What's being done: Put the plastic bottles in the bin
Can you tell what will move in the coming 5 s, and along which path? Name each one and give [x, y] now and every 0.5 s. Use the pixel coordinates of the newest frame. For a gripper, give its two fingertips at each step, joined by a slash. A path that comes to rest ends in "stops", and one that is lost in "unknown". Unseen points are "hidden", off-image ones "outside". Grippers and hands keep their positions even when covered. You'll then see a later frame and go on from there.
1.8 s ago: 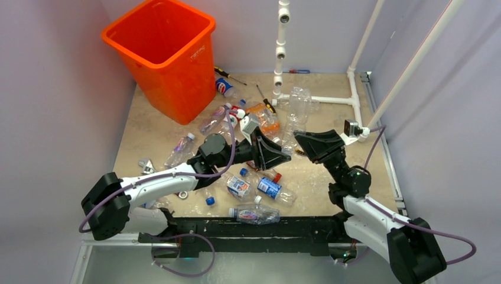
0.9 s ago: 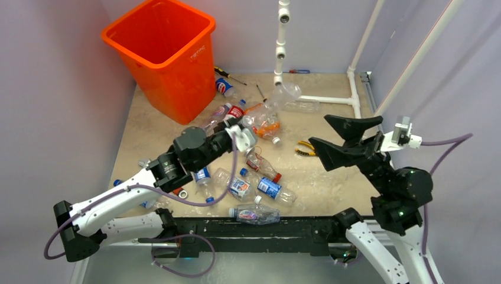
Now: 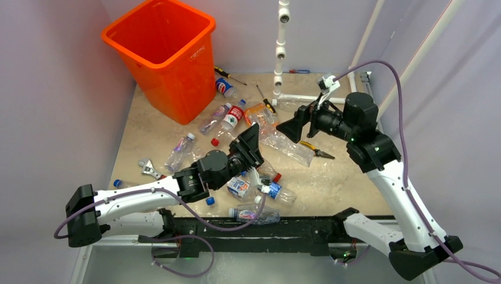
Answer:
large crumpled clear bottle: [286, 146] [287, 146] [297, 140] [301, 138] [297, 136] [291, 136] [289, 137] [287, 136] [284, 136] [223, 57] hidden
robot's left gripper: [259, 125]/[256, 128] [260, 121]/[257, 124] [259, 114]/[253, 125] [235, 97]/[257, 121] [255, 86]/[267, 100] [279, 97]/[281, 110] [283, 97]/[287, 112] [285, 106]/[288, 114] [286, 108]/[288, 114] [220, 30]/[231, 34] outside
robot's right gripper: [277, 126]/[294, 113] [271, 147]/[284, 134] [275, 146]/[283, 136] [292, 138]/[301, 127] [284, 136]/[292, 125] [277, 136]/[284, 127] [271, 141]/[277, 131] [273, 138]/[279, 127] [270, 142]/[281, 124] [292, 141]/[308, 124] [287, 146]/[303, 132]

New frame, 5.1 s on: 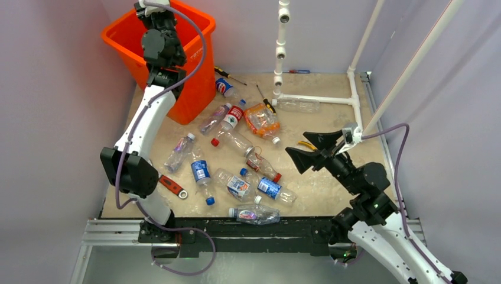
robot's left gripper: outside [162, 14]/[181, 12] [185, 1]/[220, 0] [236, 100]/[262, 109] [217, 124]/[243, 129] [227, 129]/[252, 137] [221, 129]/[246, 136] [221, 129]/[246, 136] [220, 129]/[245, 136] [226, 120]/[247, 138] [244, 133]/[249, 161]
robot's right gripper: [286, 146]/[302, 132] [283, 147]/[300, 134] [281, 146]/[297, 135] [278, 141]/[296, 135] [276, 145]/[295, 145] [270, 144]/[285, 145] [269, 137]/[281, 137] [270, 137]/[277, 137] [275, 136]/[281, 135] [281, 141]/[287, 139] [286, 136]/[293, 133]

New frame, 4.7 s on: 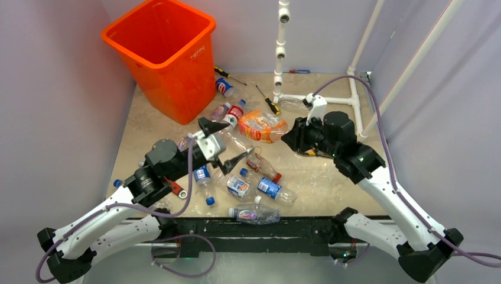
orange-label bottle: [264, 127] [264, 129] [265, 131] [265, 128] [265, 121] [268, 127] [271, 139] [274, 141] [275, 145] [276, 149] [272, 147]
robot's left gripper: [232, 124]/[248, 151] [248, 132]/[250, 159] [258, 134]/[259, 144] [261, 133]/[263, 143] [255, 123]/[260, 132] [259, 134]/[259, 144] [259, 143]/[258, 152] [261, 142]/[258, 152] [259, 123]/[259, 151] [254, 74]/[264, 104] [276, 94]/[277, 121]
robot's right gripper: [283, 136]/[290, 133] [287, 140]/[293, 136] [288, 142]/[294, 138] [284, 143]/[299, 130] [290, 149]/[304, 131] [281, 157]/[287, 131] [284, 153]/[291, 127] [275, 154]/[275, 136] [278, 155]/[278, 141] [276, 158]/[278, 145] [272, 156]/[274, 144]

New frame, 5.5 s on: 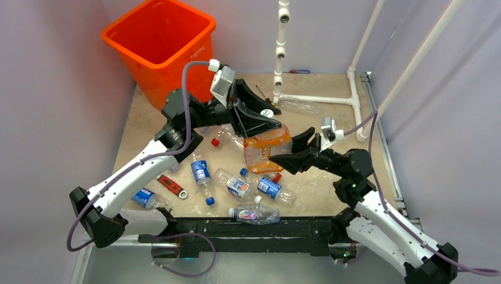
orange-label bottle: [268, 146] [251, 101] [225, 55] [172, 18] [171, 28] hidden hidden hidden hidden hidden hidden
robot's left gripper: [282, 112]/[281, 123] [283, 113]/[284, 121] outside/[216, 2] outside [139, 5]/outside [144, 7]/outside [204, 121]/[225, 117] [206, 132]/[225, 129] [205, 135]/[224, 132] [206, 136]/[224, 132] [211, 138]/[227, 133]
robot's right gripper: [270, 154]/[272, 143] [270, 162]/[275, 138] [291, 154]/[305, 133] [287, 155]/[302, 140] [291, 147]/[308, 137] [290, 142]/[309, 138] [280, 141]/[299, 141] [293, 109]/[311, 118] [309, 91]/[325, 99] [303, 102]/[319, 109] [296, 116]/[311, 122]

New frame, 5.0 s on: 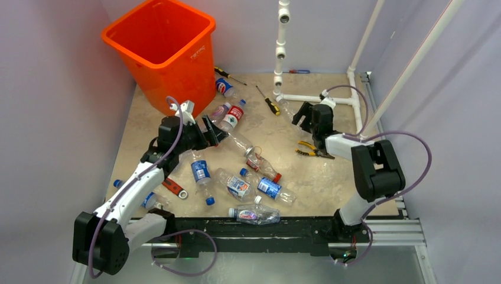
smooth clear bottle with white cap: [295, 115] [294, 117] [292, 119] [292, 116] [289, 115] [277, 129] [277, 130] [277, 131] [272, 126] [240, 87] [207, 48]
robot's left gripper: [211, 138]/[227, 134] [212, 137]/[228, 133] [214, 138]/[229, 133] [214, 138]/[229, 133] [213, 137]/[228, 133] [232, 118]/[237, 123] [248, 109]/[248, 120] [258, 108]/[260, 116] [259, 111]/[260, 114] [250, 90]/[254, 95] [192, 35]/[203, 38]
robot's right gripper: [296, 116]/[311, 122] [289, 115]/[308, 118] [287, 125]/[304, 126] [285, 125]/[301, 125] [288, 125]/[303, 123] [284, 146]/[291, 134] [285, 148]/[290, 135] [284, 149]/[289, 135] [282, 150]/[288, 137] [285, 148]/[297, 132] [290, 147]/[302, 135]

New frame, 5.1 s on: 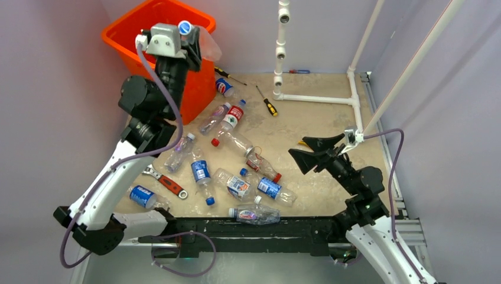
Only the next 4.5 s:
robot's left gripper: [185, 24]/[196, 26] outside [152, 8]/[161, 6] [166, 21]/[174, 20] [168, 22]/[176, 21] [159, 18]/[182, 15] [187, 44]/[216, 45] [204, 120]/[227, 124] [209, 130]/[230, 132] [213, 130]/[233, 132]
robot's right gripper: [290, 148]/[302, 137] [288, 149]/[302, 139] [290, 150]/[305, 140] [292, 149]/[307, 139] [292, 149]/[307, 139] [292, 149]/[308, 139] [290, 148]/[305, 139] [269, 160]/[284, 153] [266, 171]/[283, 165] [263, 188]/[281, 182]

